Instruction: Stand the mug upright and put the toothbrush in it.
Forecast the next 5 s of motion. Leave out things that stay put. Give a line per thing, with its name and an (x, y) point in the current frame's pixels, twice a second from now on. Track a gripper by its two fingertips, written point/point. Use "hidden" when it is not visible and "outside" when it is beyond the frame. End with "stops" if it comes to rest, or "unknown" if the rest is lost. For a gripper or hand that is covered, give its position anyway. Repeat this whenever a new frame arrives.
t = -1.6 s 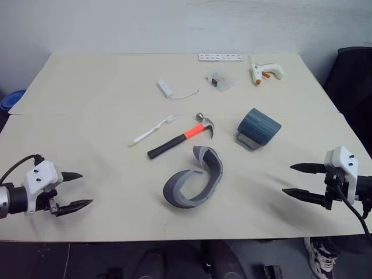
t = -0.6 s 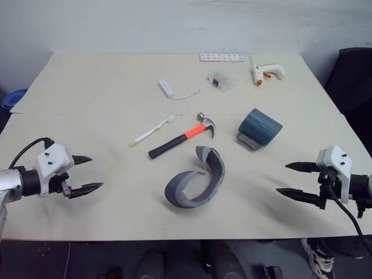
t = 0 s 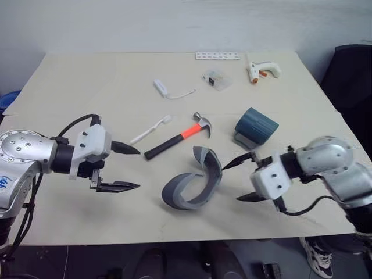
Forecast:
gray goggle frame: (193, 178) (208, 168) (222, 159) (260, 152) (307, 154) (315, 156) (320, 152) (320, 158) stops
orange and black hammer: (184, 136) (184, 136) (184, 136) (184, 136) (184, 136) (184, 136) (184, 136) (184, 136) (184, 136) (189, 137) (150, 135)
left gripper: (141, 153)/(141, 185) (148, 151)/(148, 183) (156, 148)/(156, 181) (170, 145)/(170, 177) (195, 143)/(193, 178) (196, 144)/(195, 177) (177, 131)/(180, 162) (177, 123)/(182, 149) (196, 125)/(200, 148) (199, 128)/(202, 142) (159, 128)/(162, 135)
right gripper: (221, 170)/(236, 198) (226, 169)/(236, 189) (230, 168)/(236, 179) (256, 166)/(258, 171) (295, 165)/(293, 169) (319, 158)/(305, 169) (286, 134)/(291, 144) (260, 146)/(256, 167) (264, 146)/(256, 164) (264, 144)/(255, 162) (257, 143)/(249, 160)

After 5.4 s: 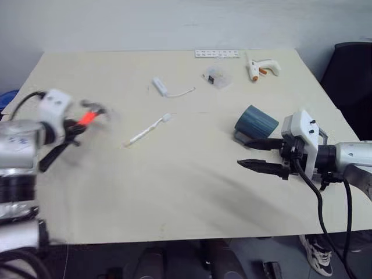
orange and black hammer: (73, 133) (50, 161) (46, 167) (46, 167) hidden hidden (46, 167) stops
teal mug: (259, 128) (259, 128) (259, 128) (259, 127) (259, 125) (243, 124) (184, 130) (190, 142) (194, 144) (198, 144) (202, 144)
left gripper: (83, 123)/(87, 128) (60, 145)/(66, 149) (58, 123)/(78, 137) (152, 153)/(155, 185) (166, 151)/(167, 182) (161, 149)/(164, 179) (143, 135)/(150, 164) (148, 132)/(155, 161) (151, 129)/(158, 154) (154, 125)/(162, 144) (157, 122)/(165, 133)
right gripper: (244, 144)/(237, 162) (228, 149)/(227, 168) (241, 144)/(237, 160) (246, 139)/(236, 150) (244, 131)/(231, 140) (232, 127)/(222, 131) (176, 131)/(168, 137) (187, 153)/(181, 167) (205, 151)/(196, 172) (224, 143)/(214, 168) (243, 134)/(231, 165)

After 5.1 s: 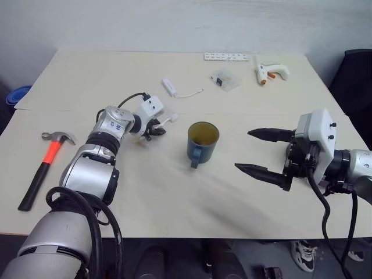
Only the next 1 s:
white toothbrush: (156, 128) (162, 95) (198, 82)
left gripper: (158, 121)/(166, 131) (168, 89)/(170, 92) (203, 76)/(205, 79)
right gripper: (247, 133)/(234, 164) (252, 125)/(237, 156) (261, 122)/(244, 150)

